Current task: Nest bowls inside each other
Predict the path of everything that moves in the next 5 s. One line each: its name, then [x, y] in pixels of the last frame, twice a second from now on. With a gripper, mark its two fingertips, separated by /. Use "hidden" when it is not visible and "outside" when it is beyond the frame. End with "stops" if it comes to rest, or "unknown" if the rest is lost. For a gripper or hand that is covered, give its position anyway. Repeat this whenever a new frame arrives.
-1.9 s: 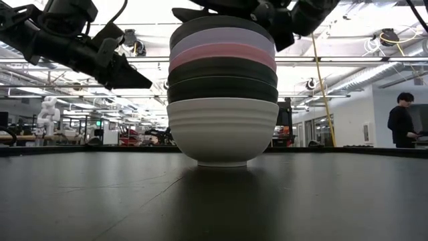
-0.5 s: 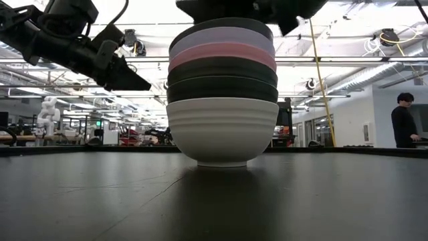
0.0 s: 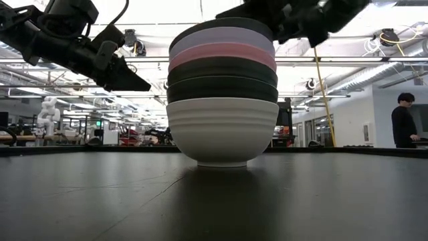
left gripper: [149, 88]/[150, 86] [150, 86]/[152, 83] [150, 86]/[152, 83] [150, 86]/[152, 83] [151, 84]/[152, 82] [151, 72]/[152, 69] [140, 50]/[141, 47] [117, 44]/[119, 41] [107, 56]/[108, 53] [104, 62]/[106, 60] [103, 65]/[105, 63]
right gripper: [215, 18]/[218, 15] [221, 23]/[223, 20] [222, 23]/[224, 20] [227, 25]/[230, 21] [236, 22]/[240, 15] [253, 18]/[262, 7] [293, 31]/[303, 20] [318, 42]/[329, 31] [326, 51]/[336, 42] [328, 59]/[337, 50] [328, 61]/[337, 53]

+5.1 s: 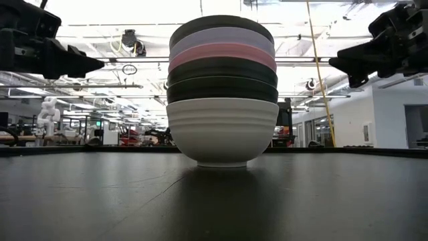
left gripper: [102, 66]/[104, 64] [105, 80]/[106, 78] [99, 69]/[101, 67] [93, 58]/[95, 56] [89, 50]/[91, 48] [95, 54]/[97, 52] [101, 58]/[102, 56] stops
right gripper: [328, 62]/[337, 54] [328, 65]/[336, 57] [340, 50]/[353, 39] [352, 34]/[369, 22] [362, 23]/[383, 8] [366, 26]/[388, 12] [369, 30]/[392, 16] stops

